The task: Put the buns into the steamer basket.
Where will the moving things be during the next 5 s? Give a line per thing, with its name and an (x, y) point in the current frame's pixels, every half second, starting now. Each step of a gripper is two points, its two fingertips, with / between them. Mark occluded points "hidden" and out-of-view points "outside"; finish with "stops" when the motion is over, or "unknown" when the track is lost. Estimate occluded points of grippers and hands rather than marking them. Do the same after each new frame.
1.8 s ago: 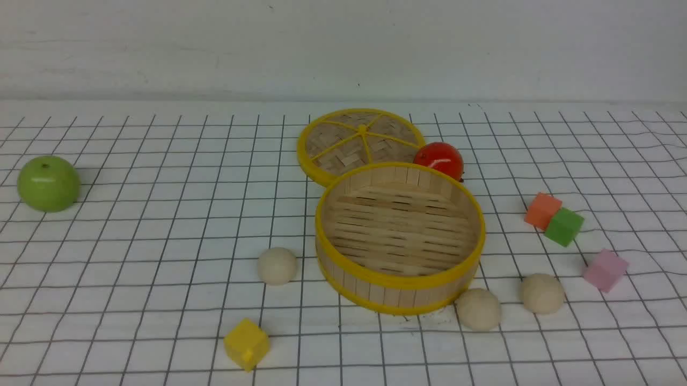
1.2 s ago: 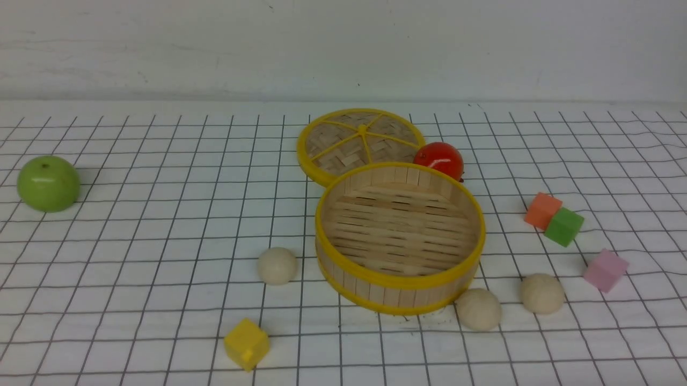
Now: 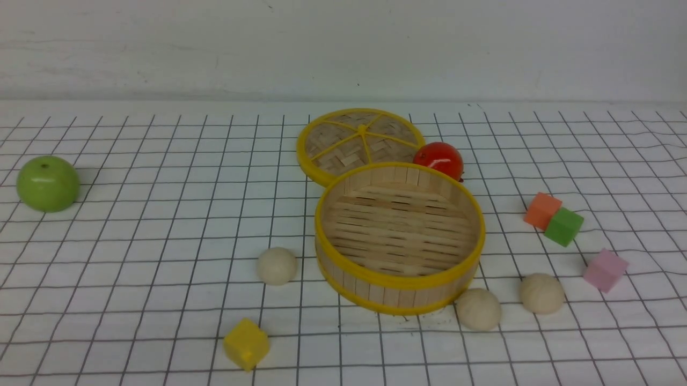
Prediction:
white bun: (277, 266) (277, 266) (277, 266) (277, 266) (277, 266) (277, 266) (277, 266) (277, 266) (277, 268) (353, 211) (372, 217)
robot's left gripper: outside (134, 268)/(142, 266) (237, 279)/(245, 274) (225, 247)/(225, 247) (245, 272)/(245, 272) (262, 252)/(288, 259) (272, 248)/(295, 254) (271, 251)/(290, 257) (280, 257)/(280, 257) (353, 187)/(353, 188) (369, 232)/(379, 236)

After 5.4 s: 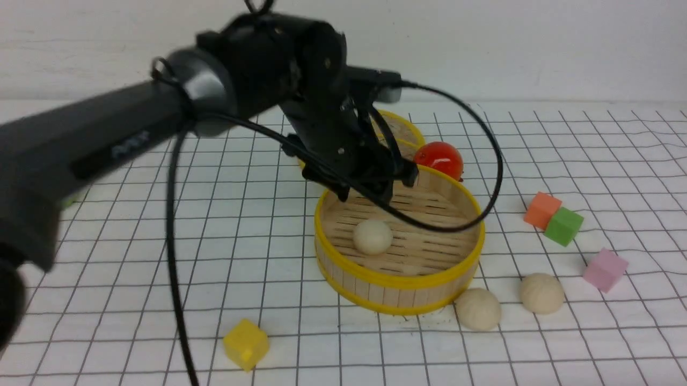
white bun: (478, 310) (478, 310) (478, 310) (478, 310) (478, 310) (478, 310) (476, 285) (469, 245) (430, 238) stops
robot's left gripper: (354, 191)/(391, 201) (279, 131)/(279, 131) (108, 373)/(108, 373) outside stops
robot's right gripper: outside outside outside (629, 325)/(631, 325) (499, 298)/(511, 296) (468, 298)/(495, 294) (476, 298)/(485, 296) (467, 218)/(470, 218) (419, 231)/(441, 230) (535, 248)/(567, 245) (540, 274)/(564, 275)

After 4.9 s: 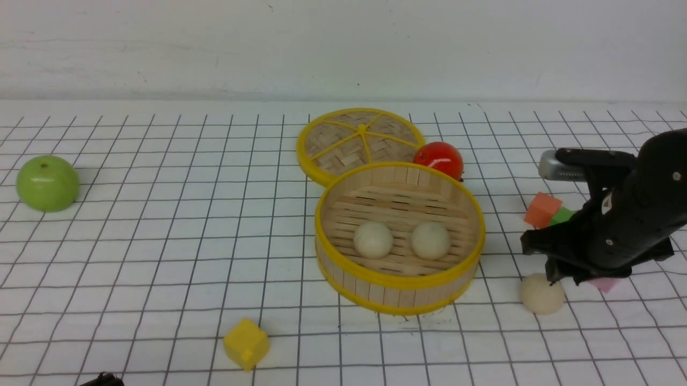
white bun: (542, 293) (542, 294) (542, 297) (544, 288) (519, 243) (413, 182) (405, 192) (397, 201) stops
robot's right gripper: (544, 275)/(568, 276) (532, 280)/(555, 281) (532, 291)/(550, 291) (539, 290)/(545, 290) (537, 215)/(539, 215) (405, 186)/(408, 185) (388, 181)/(421, 179) (541, 253)/(541, 253) (608, 314)/(609, 314) outside outside

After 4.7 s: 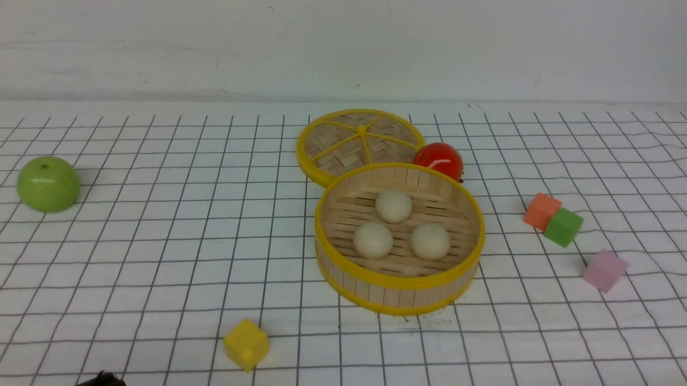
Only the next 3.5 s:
robot's left gripper: outside outside (97, 375)/(106, 381) outside stops

